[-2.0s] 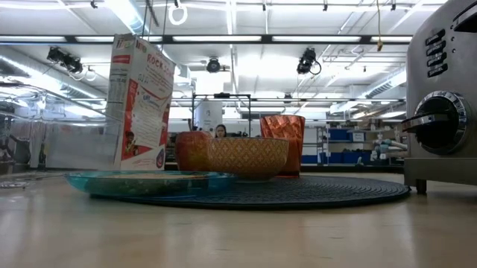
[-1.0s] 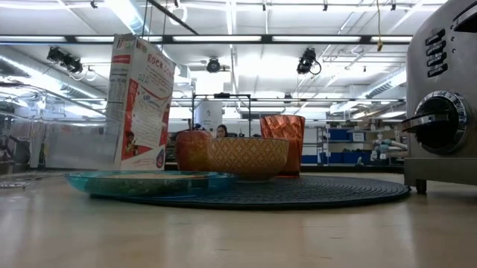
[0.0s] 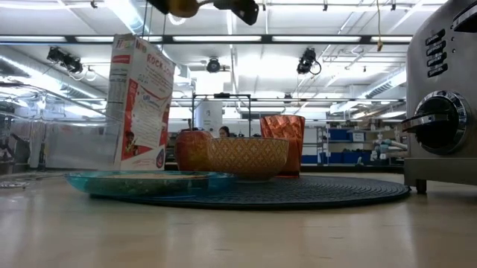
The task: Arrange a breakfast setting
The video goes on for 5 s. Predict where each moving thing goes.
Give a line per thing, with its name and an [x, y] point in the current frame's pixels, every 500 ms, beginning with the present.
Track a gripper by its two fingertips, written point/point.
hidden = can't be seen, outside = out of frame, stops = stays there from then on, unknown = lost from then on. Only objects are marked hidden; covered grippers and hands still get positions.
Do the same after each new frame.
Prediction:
golden spoon: [203, 4] [203, 1] [202, 1] [234, 9] [266, 34] [294, 70] [322, 105] [335, 125] [344, 141] [353, 158] [343, 165]
robot's left gripper: [167, 14]/[167, 14] [176, 2]/[176, 3] [176, 2]/[176, 3] outside/[167, 1] outside outside outside stops
robot's right gripper: outside/[217, 5] outside/[219, 7] outside [225, 8]/[225, 10] [295, 21]/[297, 22] [323, 65]/[326, 65] [327, 137]/[330, 137] [324, 162]/[326, 162] [331, 166]/[334, 166] [345, 181]/[350, 180] [336, 183]/[341, 182]

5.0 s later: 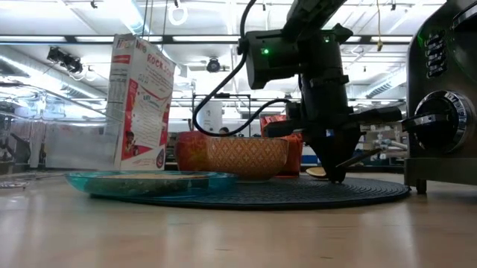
golden spoon: [343, 165] [345, 179] stops
robot's left gripper: outside outside outside outside outside outside outside outside outside outside [125, 54]/[124, 52]
robot's right gripper: [336, 183]/[341, 182] [335, 182]/[342, 181] [331, 169]/[341, 168] [271, 23]/[275, 28] outside outside outside outside outside outside [385, 30]/[382, 32]

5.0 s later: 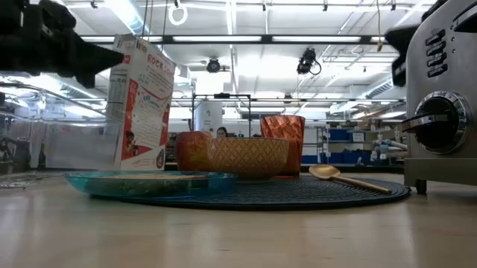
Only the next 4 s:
robot's left gripper: [125, 54]/[124, 52] [126, 65]/[125, 64] [126, 62]/[125, 61] stops
robot's right gripper: [385, 30]/[382, 32] [377, 60]/[375, 62] stops

